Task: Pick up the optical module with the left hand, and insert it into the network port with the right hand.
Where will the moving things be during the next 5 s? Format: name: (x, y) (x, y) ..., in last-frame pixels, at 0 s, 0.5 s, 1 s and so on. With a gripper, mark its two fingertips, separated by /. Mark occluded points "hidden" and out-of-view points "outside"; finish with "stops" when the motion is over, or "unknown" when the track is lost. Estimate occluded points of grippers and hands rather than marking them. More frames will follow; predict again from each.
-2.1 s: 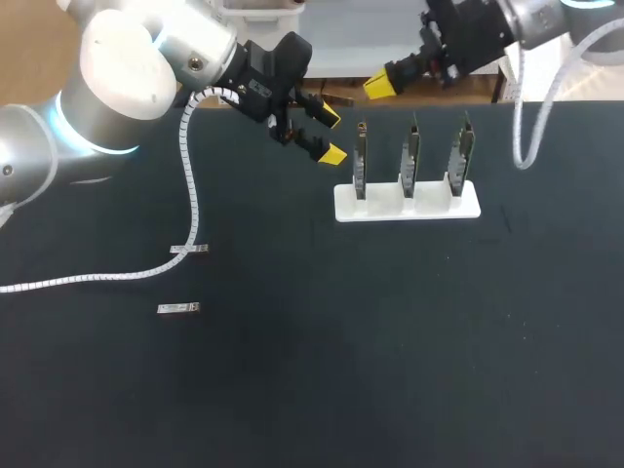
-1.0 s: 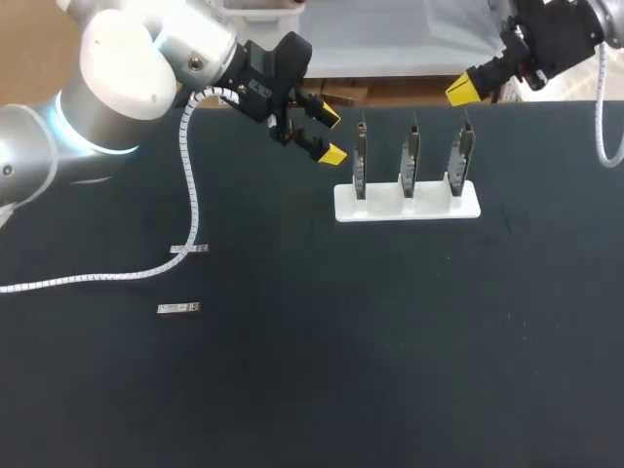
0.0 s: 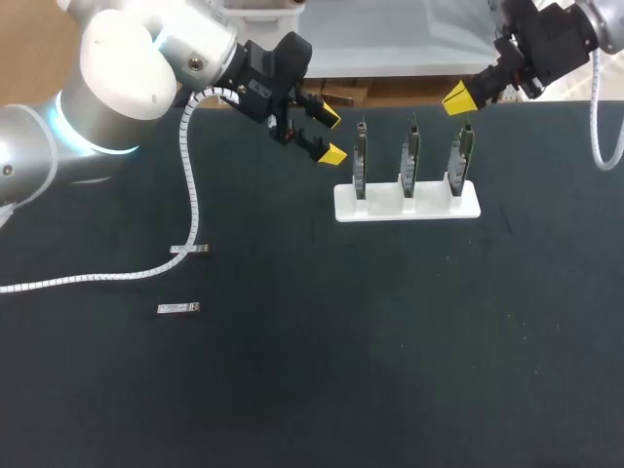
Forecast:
robot's left gripper: (336, 124)/(341, 157) (336, 124)/(341, 157) (336, 124)/(341, 157) (322, 104)/(326, 139) (258, 112)/(252, 156) (193, 172)/(194, 214) (188, 198)/(182, 240) (193, 187)/(186, 225) (185, 197)/(177, 238) (155, 225)/(154, 272) (150, 230)/(149, 275)
robot's right gripper: (446, 107)/(446, 107) (444, 111)/(443, 108) (449, 123)/(436, 97) stops

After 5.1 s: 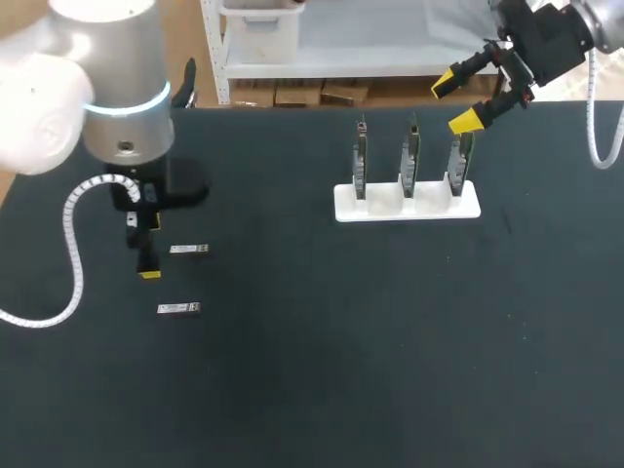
small silver optical module: (189, 249) (189, 249) (189, 249) (189, 249) (189, 249) (189, 249) (189, 249) (191, 253) (192, 214) (187, 199) (204, 177)
robot's left gripper: (152, 230)/(151, 274) (173, 229)/(173, 270) (171, 232)/(172, 272) (172, 235)/(173, 273) (174, 235)/(174, 274) (175, 236)/(174, 274) (175, 242)/(174, 268) (175, 255)/(175, 260) (176, 231)/(175, 236) (173, 204)/(171, 209) (177, 202)/(176, 207)

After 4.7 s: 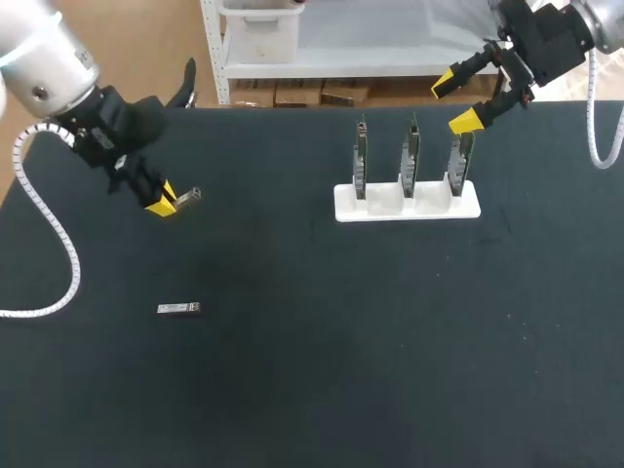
small silver optical module: (184, 200) (217, 162) (252, 104) (284, 72) (315, 63) (347, 58) (378, 57) (409, 59) (414, 59) (419, 67) (422, 77)
robot's left gripper: (171, 206)/(170, 211) (207, 171)/(206, 176) (232, 107)/(232, 113) (287, 84)/(287, 90) (297, 73)/(296, 78) (352, 55)/(352, 61) (375, 76)/(375, 82) (406, 74)/(407, 79) (411, 75)/(411, 80) (417, 84)/(416, 89) (419, 94)/(419, 98)

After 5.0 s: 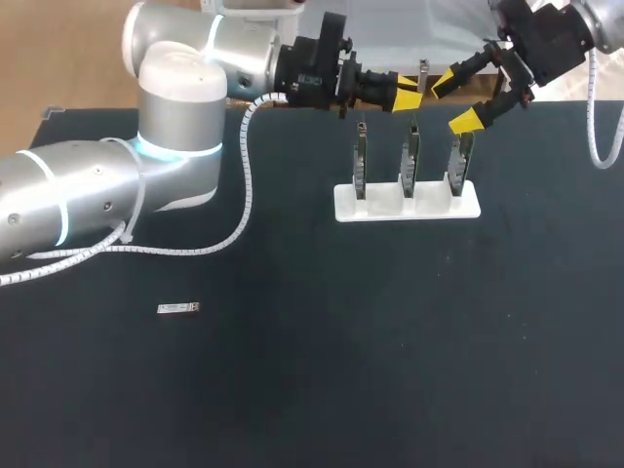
small silver optical module: (422, 77) (425, 83) (423, 84) (422, 86) (420, 89) stops
robot's left gripper: (419, 94)/(419, 98) (422, 99)/(422, 103) (420, 101)/(420, 105) (419, 105)/(419, 109) stops
robot's right gripper: (451, 126)/(435, 94) (451, 126)/(435, 94) (451, 126)/(435, 94) (451, 126)/(435, 94) (451, 126)/(435, 94) (451, 126)/(435, 94) (451, 126)/(435, 94) (451, 126)/(435, 94) (451, 126)/(435, 94) (458, 109)/(446, 75) (446, 102)/(433, 68)

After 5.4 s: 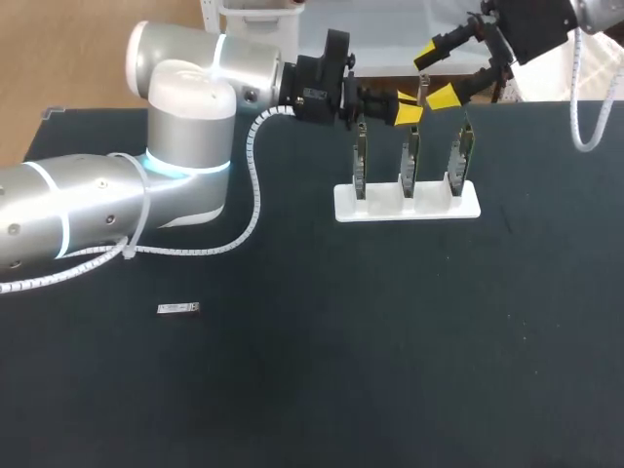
robot's left gripper: (419, 109)/(419, 113) (419, 109)/(419, 113) (419, 109)/(419, 113) (419, 109)/(419, 113) (419, 109)/(419, 113) (419, 110)/(419, 114) (418, 102)/(420, 119) (414, 90)/(418, 121) (406, 98)/(413, 129) (400, 107)/(408, 139) (396, 107)/(404, 138)
robot's right gripper: (429, 101)/(415, 66) (426, 98)/(412, 64) (425, 98)/(412, 65) (425, 103)/(414, 69) (422, 95)/(417, 78) (417, 91)/(415, 85) (416, 92)/(414, 86) (418, 87)/(417, 82) stops

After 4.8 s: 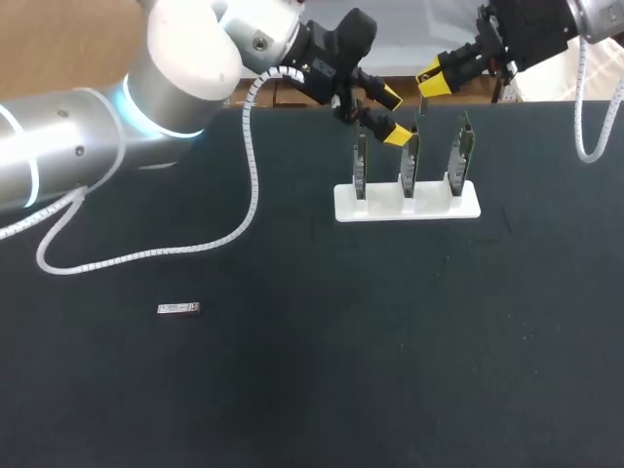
small silver optical module: (424, 96) (422, 96) (421, 97) (419, 105) (416, 110) stops
robot's right gripper: (421, 88)/(420, 83) (419, 88)/(418, 82) (419, 88)/(418, 82) (417, 98)/(416, 93) (415, 101)/(413, 96) stops

